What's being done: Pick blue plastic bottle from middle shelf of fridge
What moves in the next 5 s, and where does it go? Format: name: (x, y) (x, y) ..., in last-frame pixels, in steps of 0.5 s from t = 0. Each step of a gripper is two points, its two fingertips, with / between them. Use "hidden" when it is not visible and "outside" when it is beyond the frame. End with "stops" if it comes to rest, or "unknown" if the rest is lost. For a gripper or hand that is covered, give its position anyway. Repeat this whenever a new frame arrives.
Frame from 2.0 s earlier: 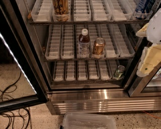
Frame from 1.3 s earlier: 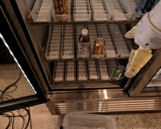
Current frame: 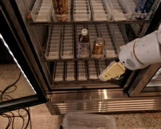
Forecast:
yellow two-finger robot gripper: (100, 78)/(120, 48) (96, 74)/(118, 45) (88, 72)/(111, 45) (80, 68)/(104, 44) (72, 64)/(98, 43) (73, 62)/(99, 42) (72, 63)/(100, 42) (74, 61)/(104, 40) (75, 59)/(108, 39) (76, 58)/(110, 38) (77, 56)/(111, 36)

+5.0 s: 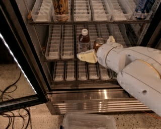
plastic tea bottle with white cap: (84, 44) (84, 44) (84, 44) (84, 44) (84, 44) (84, 44) (84, 44) (84, 44) (84, 44) (83, 43) (82, 41)
yellow two-finger robot gripper: (77, 56)/(111, 36) (80, 50)/(116, 30) (71, 55)/(105, 35) (62, 62)/(91, 41) (64, 60)/(94, 41) (69, 58)/(100, 39) (70, 58)/(102, 39) (69, 58)/(101, 39) (70, 59)/(102, 39) (65, 60)/(96, 41) (57, 59)/(86, 41)

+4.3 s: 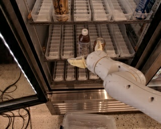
yellow two-finger robot gripper: (68, 60)/(99, 41) (60, 59)/(89, 41) (55, 58)/(83, 40) (53, 57)/(80, 41) (53, 57)/(81, 42) (51, 59)/(81, 43) (50, 60)/(82, 44) (49, 60)/(83, 44) (50, 60)/(84, 45) (53, 59)/(87, 46) (55, 57)/(89, 46)

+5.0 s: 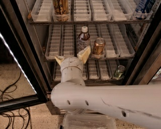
yellow two-finger robot gripper: (55, 57)/(89, 46) (57, 53)/(91, 46) (59, 50)/(91, 45) (62, 49)/(91, 45) (64, 47)/(92, 45) (66, 46)/(92, 44) (68, 45)/(92, 41) (69, 43)/(93, 38) (71, 41)/(93, 37) (74, 39)/(91, 36) (74, 40)/(90, 36)

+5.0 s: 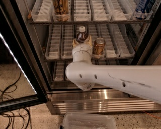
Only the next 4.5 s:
plastic tea bottle with white cap: (82, 42) (81, 43) (80, 44) (80, 44) (81, 43) (82, 42) (102, 35) (122, 28) (119, 32) (116, 36)
yellow two-finger robot gripper: (74, 40)/(90, 36) (73, 41)/(89, 37) (72, 42)/(87, 38) (72, 41)/(88, 38) (72, 39)/(89, 36) (73, 38)/(90, 35) (93, 31)/(112, 29) (112, 24)/(134, 22) (109, 29)/(130, 26) (105, 34)/(126, 29)

